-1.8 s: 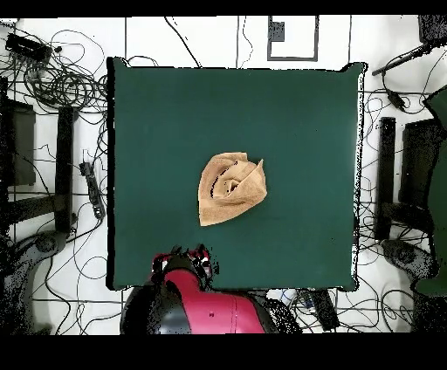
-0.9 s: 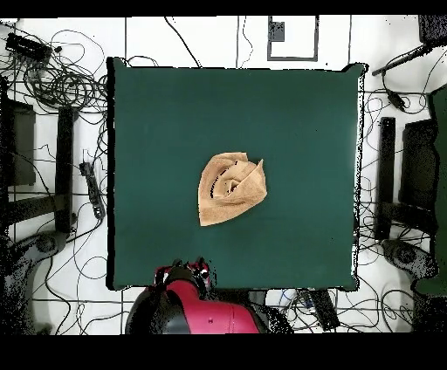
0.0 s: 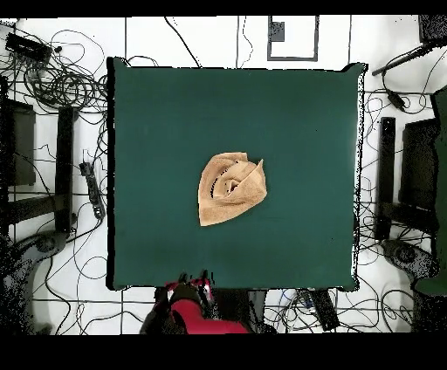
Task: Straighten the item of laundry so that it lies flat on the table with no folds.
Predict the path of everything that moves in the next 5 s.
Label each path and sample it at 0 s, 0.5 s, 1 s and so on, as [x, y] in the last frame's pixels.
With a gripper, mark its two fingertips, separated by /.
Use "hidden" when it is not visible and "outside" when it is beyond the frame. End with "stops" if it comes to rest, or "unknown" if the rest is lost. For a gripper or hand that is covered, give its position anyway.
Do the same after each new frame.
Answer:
gripper: [188, 276]/[203, 274] [180, 301]/[196, 298] [174, 306]/[190, 303] [183, 292]/[199, 291] [187, 278]/[204, 276] [191, 256]/[207, 254] [194, 237]/[210, 235] [196, 219]/[212, 217] [200, 194]/[215, 193] [206, 180]/[220, 179] [213, 169]/[228, 168]

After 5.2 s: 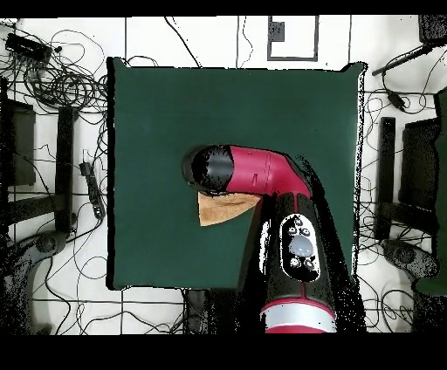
tan towel: [230, 187] [230, 187] [230, 187] [230, 187] [230, 187] [230, 187] [229, 186] [232, 186] [238, 186] [244, 186] [244, 186]
gripper: [215, 166]/[230, 165] [218, 161]/[232, 160] [217, 163]/[231, 163] [216, 168]/[230, 168] [217, 168]/[230, 167] [218, 164]/[231, 163] [218, 164]/[231, 163] [224, 162]/[238, 162] [253, 165]/[267, 165] [262, 168]/[275, 169] [262, 169]/[275, 169]

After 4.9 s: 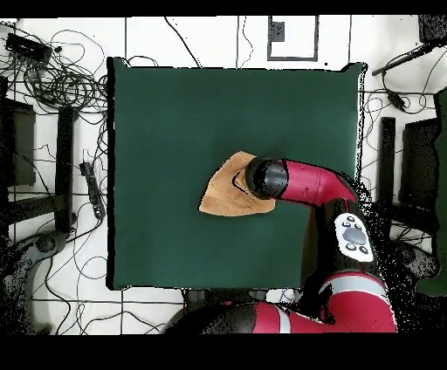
gripper: [262, 168]/[275, 169] [257, 169]/[270, 167] [239, 167]/[252, 163] [233, 170]/[246, 166] [236, 172]/[249, 168] [237, 178]/[250, 174] [239, 179]/[251, 175] [240, 178]/[253, 174] [242, 178]/[255, 174] [242, 179]/[255, 175] [239, 184]/[251, 179]

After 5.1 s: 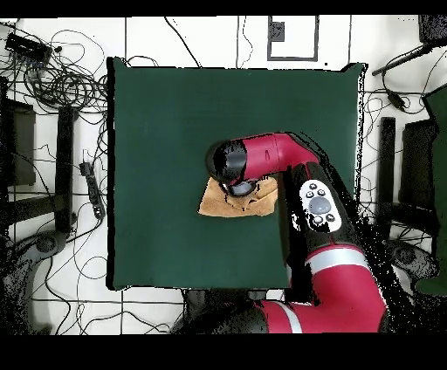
tan towel: [243, 187] [242, 190] [242, 193] [242, 194] [244, 195] [250, 200] [256, 206] stops
gripper: [237, 187]/[250, 182] [236, 206]/[248, 201] [241, 214]/[253, 208] [245, 220]/[257, 214] [247, 220]/[259, 214] [257, 225]/[269, 219] [286, 239]/[298, 233] [298, 245]/[310, 239] [296, 246]/[308, 240] [267, 249]/[281, 244] [247, 223]/[260, 219]

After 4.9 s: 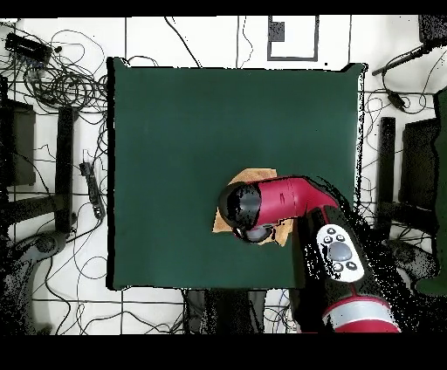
tan towel: [257, 206] [257, 206] [257, 206] [257, 206] [257, 206] [257, 207] [268, 211] [283, 214] [288, 215] stops
gripper: [250, 229]/[263, 225] [242, 208]/[256, 204] [241, 202]/[254, 198] [239, 200]/[252, 197] [232, 211]/[244, 208] [233, 212]/[245, 209] [248, 221]/[261, 218] [268, 224]/[281, 222] [275, 223]/[287, 221] stops

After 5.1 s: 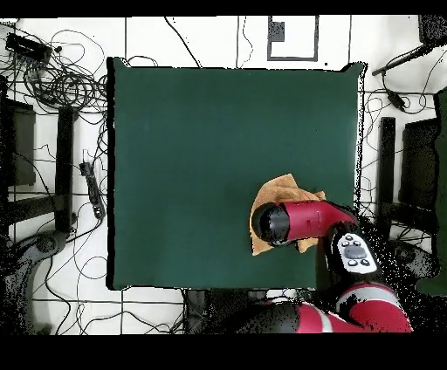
tan towel: [288, 216] [288, 216] [288, 216] [288, 216] [287, 215] [280, 213] [259, 205] [248, 199] [243, 197] [238, 195] [228, 192]
gripper: [273, 223]/[286, 220] [273, 223]/[285, 220] [275, 223]/[275, 222] [275, 222]/[275, 222] [275, 222]/[275, 222] [266, 216]/[266, 216] [245, 204]/[245, 204] [236, 197]/[236, 197] [232, 194]/[232, 194] [227, 192]/[227, 192] [217, 190]/[217, 190]

